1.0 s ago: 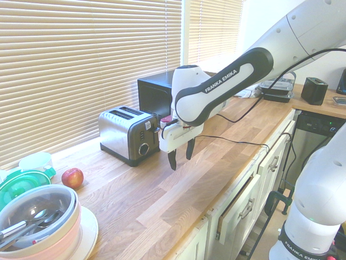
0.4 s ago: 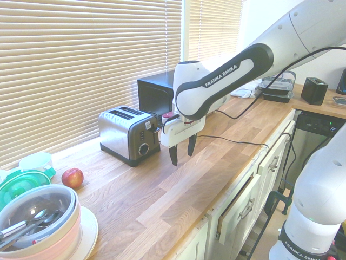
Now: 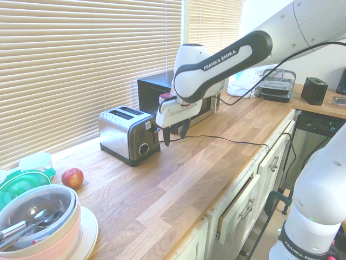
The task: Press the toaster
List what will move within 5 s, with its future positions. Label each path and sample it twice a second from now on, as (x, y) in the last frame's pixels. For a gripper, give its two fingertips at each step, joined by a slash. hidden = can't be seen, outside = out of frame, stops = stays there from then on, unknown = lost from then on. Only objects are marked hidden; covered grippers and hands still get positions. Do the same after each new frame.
toaster lever: (156, 130) (156, 130) (156, 130) (156, 130) (156, 130) (156, 130) (156, 131) (156, 135) (156, 136) (156, 139) (157, 141)
robot gripper: (167, 146)/(182, 138) (149, 133)/(166, 127) (146, 130)/(163, 124) (148, 129)/(162, 124) (153, 129)/(159, 126) (157, 128)/(160, 127) (156, 129)/(158, 128) (155, 134)/(158, 133) (156, 136)/(158, 135) (154, 139)/(156, 138) (153, 142)/(155, 141)

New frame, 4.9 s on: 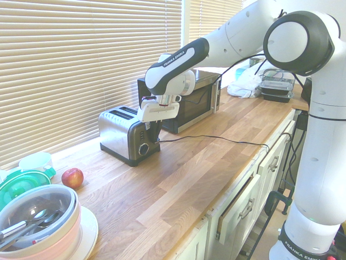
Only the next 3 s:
robot gripper: (153, 142)/(155, 141) (152, 143)/(154, 142) (167, 145)/(169, 144) (180, 153)/(182, 152) (184, 157)/(186, 156) (184, 160)/(189, 157) (183, 163)/(191, 157)

